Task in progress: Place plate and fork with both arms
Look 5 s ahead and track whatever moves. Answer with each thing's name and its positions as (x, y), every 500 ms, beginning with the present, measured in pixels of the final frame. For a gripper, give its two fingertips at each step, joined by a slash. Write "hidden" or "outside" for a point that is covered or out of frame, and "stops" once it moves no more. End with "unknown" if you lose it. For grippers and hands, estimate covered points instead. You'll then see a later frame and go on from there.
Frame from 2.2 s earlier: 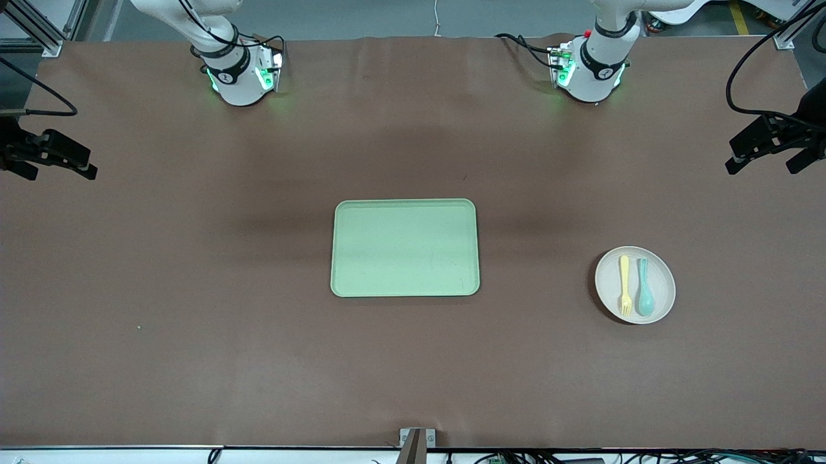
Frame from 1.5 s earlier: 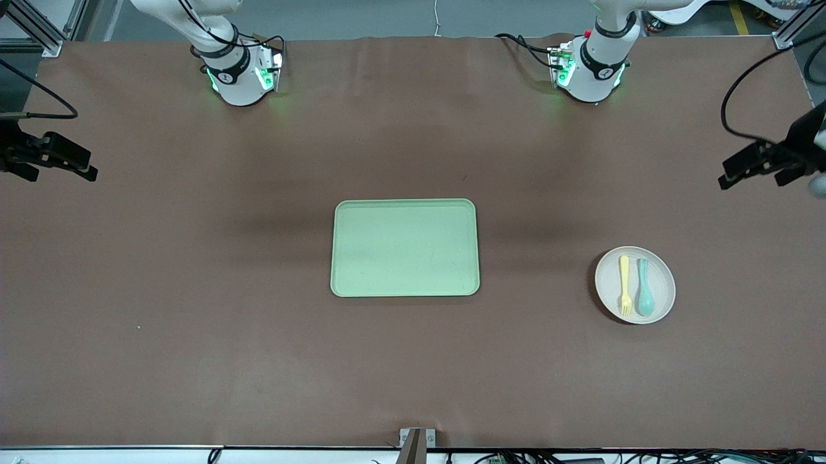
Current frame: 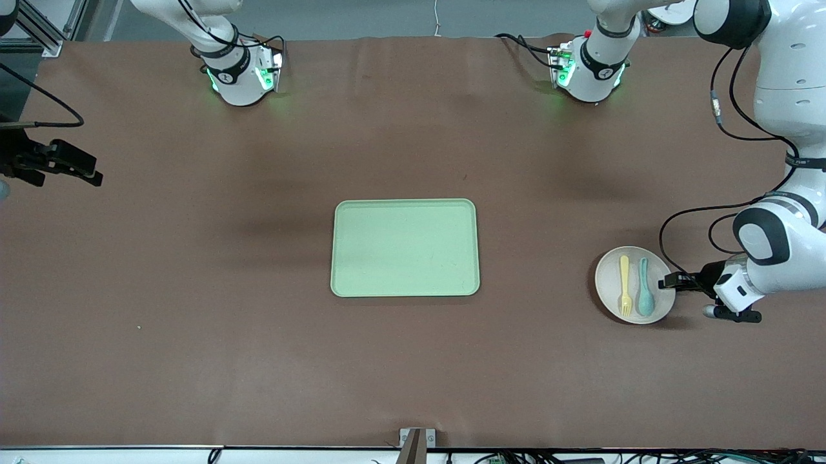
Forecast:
beige round plate: (635, 285) (635, 285) (626, 291) (607, 296) (534, 290) (454, 273) (423, 261) stops
yellow fork: (625, 285) (624, 285) (616, 292) (598, 297) (527, 291) (448, 274) (418, 262) stops
teal spoon: (644, 287) (644, 288) (636, 295) (618, 300) (546, 293) (467, 275) (435, 262) stops
robot's left gripper: (661, 286)/(676, 288) (665, 286)/(671, 288) (667, 291)/(668, 291) (652, 302)/(653, 303) (568, 291)/(570, 291) (484, 272)/(486, 272) (457, 256)/(458, 256) (455, 252)/(458, 252) (466, 270)/(486, 270) (552, 294)/(582, 289) (658, 260)/(699, 254)
robot's right gripper: (44, 181)/(98, 181) (44, 181)/(98, 181) (44, 181)/(98, 181) (52, 187)/(106, 186) (114, 208)/(165, 207) (195, 223)/(242, 220) (290, 236)/(331, 234) (344, 239)/(382, 237) (383, 237)/(417, 234) (398, 236)/(430, 233) (405, 239)/(428, 238)

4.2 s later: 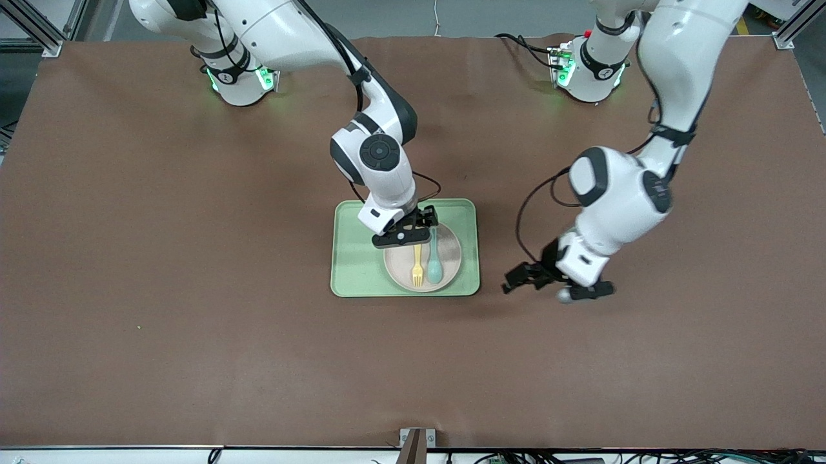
yellow fork: (417, 256) (417, 256) (417, 256) (417, 256) (419, 256) (412, 256) (390, 256) (369, 256) (359, 256) stops
robot's left gripper: (505, 291)/(534, 287) (608, 283)/(641, 277) (693, 224)/(740, 218) (729, 181)/(783, 177) (720, 174)/(776, 176) (713, 177)/(769, 179) (709, 181)/(765, 184) stops
robot's right gripper: (392, 235)/(425, 231) (403, 238)/(431, 236) (407, 239)/(426, 238) (409, 237)/(426, 236) (415, 236)/(423, 235) (409, 232)/(418, 233) (365, 236)/(375, 238) (351, 236)/(360, 237) (353, 230)/(369, 231) (333, 227)/(363, 230) (201, 200)/(237, 203)

